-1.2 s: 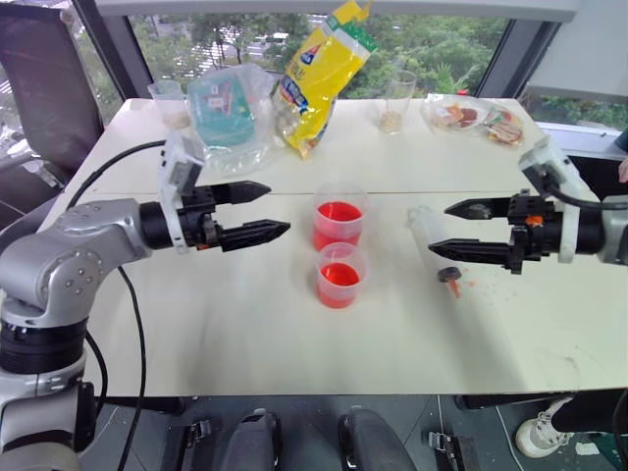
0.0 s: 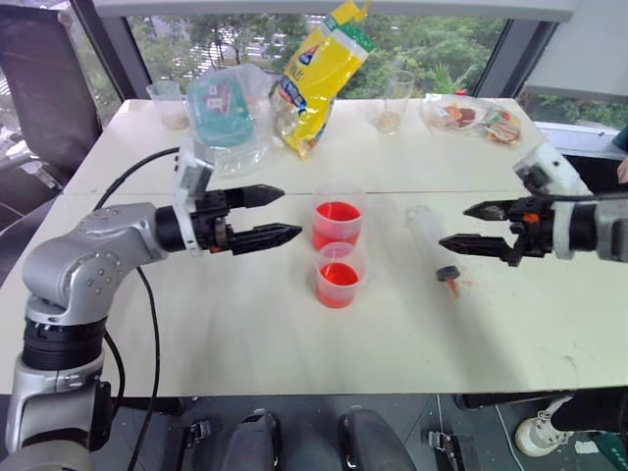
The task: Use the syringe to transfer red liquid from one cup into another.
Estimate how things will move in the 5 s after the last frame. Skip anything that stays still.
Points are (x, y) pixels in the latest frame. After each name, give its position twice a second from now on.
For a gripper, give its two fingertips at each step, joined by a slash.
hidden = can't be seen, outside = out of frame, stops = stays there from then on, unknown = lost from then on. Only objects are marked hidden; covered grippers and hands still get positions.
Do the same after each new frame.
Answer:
large clear syringe: (435, 245) (435, 245) (444, 245) (403, 183) (356, 131) (340, 177) (335, 185) (337, 185) (337, 183) (337, 181) (340, 169)
left gripper: (286, 193)/(303, 229) (295, 192)/(313, 229) (295, 192)/(315, 229) (287, 177)/(308, 214) (283, 159)/(304, 195) (305, 146)/(326, 180) (336, 144)/(356, 175) (343, 145)/(354, 159) (345, 143)/(350, 147) (344, 136)/(349, 140) (332, 127)/(345, 143)
right gripper: (438, 242)/(462, 213) (419, 245)/(443, 226) (417, 240)/(435, 227) (377, 171)/(400, 160) (333, 116)/(362, 107) (320, 167)/(350, 158) (318, 184)/(347, 168) (317, 180)/(348, 169) (317, 179)/(348, 169) (317, 179)/(348, 169) (320, 168)/(351, 157)

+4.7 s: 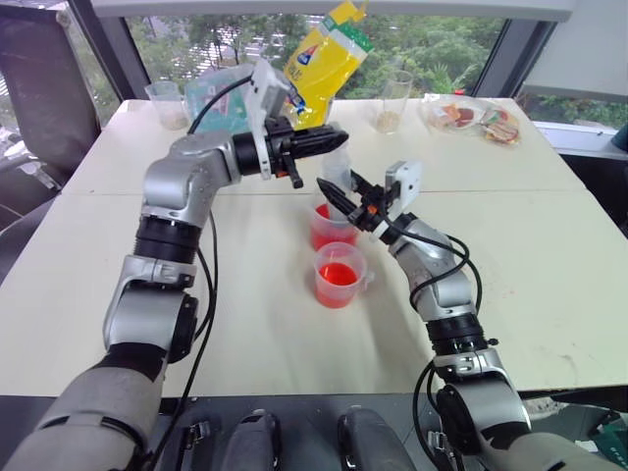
large clear syringe: (337, 180) (341, 163) (346, 151) (343, 181) (338, 203) (338, 206) (335, 207) (334, 209) (364, 197) (395, 186) (430, 207)
left gripper: (343, 132)/(349, 136) (325, 123)/(342, 147) (299, 117)/(322, 150) (288, 119)/(310, 151) (314, 125)/(330, 151) (342, 143)/(345, 147) (339, 146)/(341, 150) (337, 150)/(339, 155) (320, 155)/(329, 171) (303, 161)/(318, 187) (290, 167)/(310, 202)
right gripper: (317, 179)/(348, 169) (323, 160)/(353, 148) (323, 150)/(356, 136) (318, 182)/(351, 166) (315, 204)/(346, 187) (314, 208)/(345, 190) (311, 206)/(342, 188) (307, 203)/(339, 185) (339, 189)/(368, 175) (370, 175)/(397, 164) (405, 193)/(426, 185)

